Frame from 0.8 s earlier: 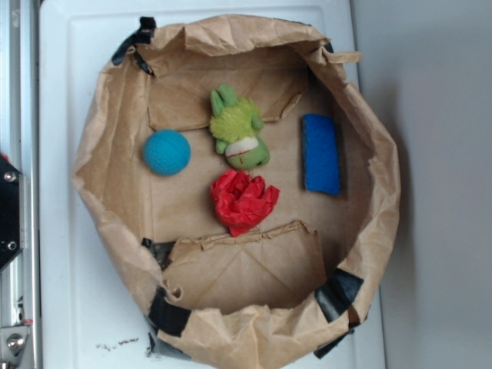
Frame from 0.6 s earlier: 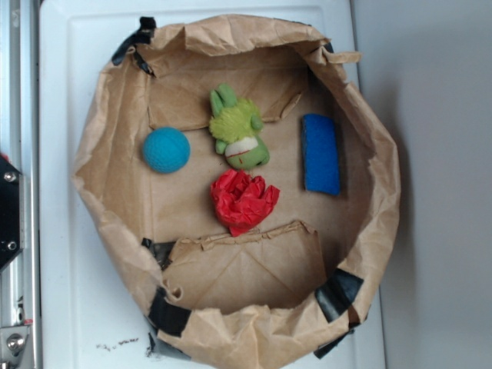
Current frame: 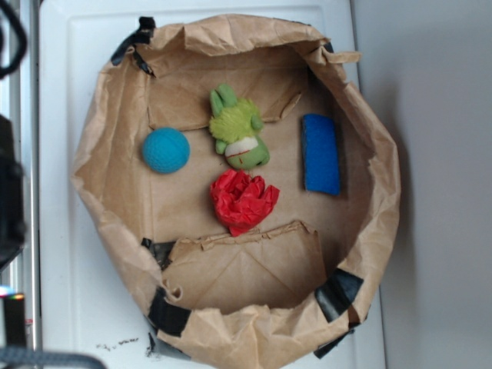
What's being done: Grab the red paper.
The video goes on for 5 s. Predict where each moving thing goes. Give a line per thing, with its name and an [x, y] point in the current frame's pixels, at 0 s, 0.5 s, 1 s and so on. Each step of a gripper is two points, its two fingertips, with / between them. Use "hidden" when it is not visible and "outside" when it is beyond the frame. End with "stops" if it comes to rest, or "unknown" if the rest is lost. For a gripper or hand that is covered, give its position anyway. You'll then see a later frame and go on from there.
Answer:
black robot gripper: outside outside outside [211, 168]/[204, 284] [231, 157]/[223, 278] [255, 143]/[248, 270] [269, 134]/[263, 265] [270, 135]/[260, 270] [254, 115]/[243, 234] [241, 139]/[237, 242] [246, 159]/[245, 239]

